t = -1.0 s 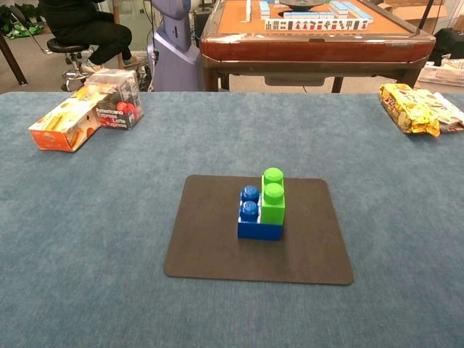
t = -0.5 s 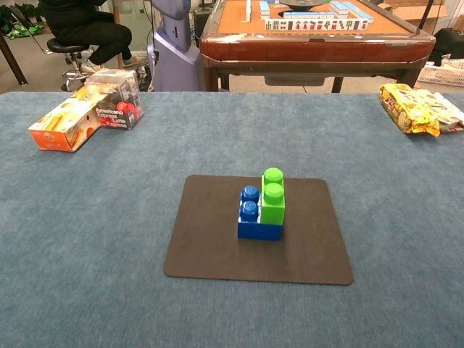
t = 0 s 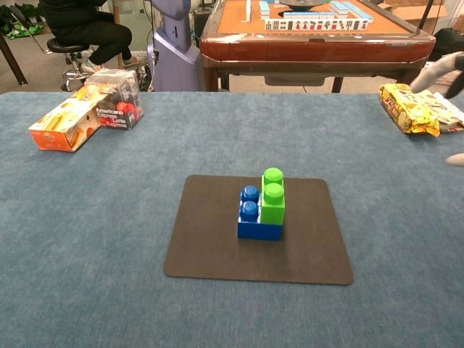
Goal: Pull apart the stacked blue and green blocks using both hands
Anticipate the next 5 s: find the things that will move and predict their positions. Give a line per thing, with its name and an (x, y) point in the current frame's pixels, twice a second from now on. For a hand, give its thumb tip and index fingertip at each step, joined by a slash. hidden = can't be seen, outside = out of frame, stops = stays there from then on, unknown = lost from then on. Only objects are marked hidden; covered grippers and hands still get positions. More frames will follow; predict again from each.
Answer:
blue block: (260, 216) (260, 216) (260, 216) (261, 215) (263, 214) (264, 215) (264, 215) (264, 216) (265, 216) (254, 177) (237, 124)
green block: (273, 196) (273, 196) (273, 196) (273, 194) (276, 192) (277, 193) (277, 193) (278, 195) (277, 195) (272, 155) (260, 99)
right robot hand: (447, 161)/(413, 89) (345, 191)/(313, 120) (295, 209)/(263, 133) (274, 214)/(244, 136) (273, 213)/(246, 139) (279, 214)/(254, 147) (285, 214)/(265, 162) (286, 217)/(269, 171) (284, 217)/(269, 171) (278, 180)/(264, 130) (265, 126)/(252, 71)

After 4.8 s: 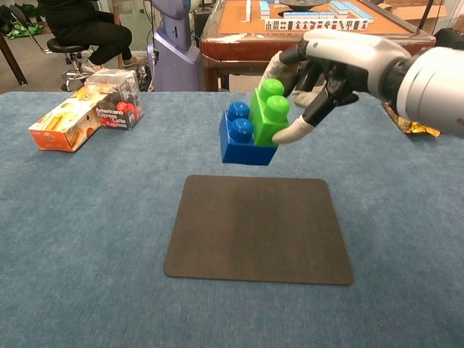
blue block: (247, 136) (221, 105) (204, 95) (188, 100) (173, 107) (166, 109) (165, 126) (154, 177) (162, 218) (186, 232) (188, 233)
green block: (270, 113) (244, 79) (226, 67) (209, 74) (192, 81) (186, 80) (186, 66) (228, 97) (279, 175) (365, 264) (349, 292)
left robot hand: outside (100, 161)/(116, 106) (126, 137)/(136, 90) (152, 127)/(155, 84) (160, 129)/(152, 88) (160, 131)/(144, 91) (160, 148)/(143, 104) (146, 199)/(141, 149) (128, 231)/(144, 162) (82, 218)/(105, 139) outside
right robot hand: (275, 139)/(261, 87) (250, 107)/(238, 47) (232, 95)/(221, 34) (214, 102)/(205, 41) (197, 108)/(190, 48) (190, 107)/(184, 46) (190, 94)/(185, 31) (235, 123)/(220, 69) (296, 154)/(261, 72) (366, 140)/(325, 70) (452, 67)/(431, 43)

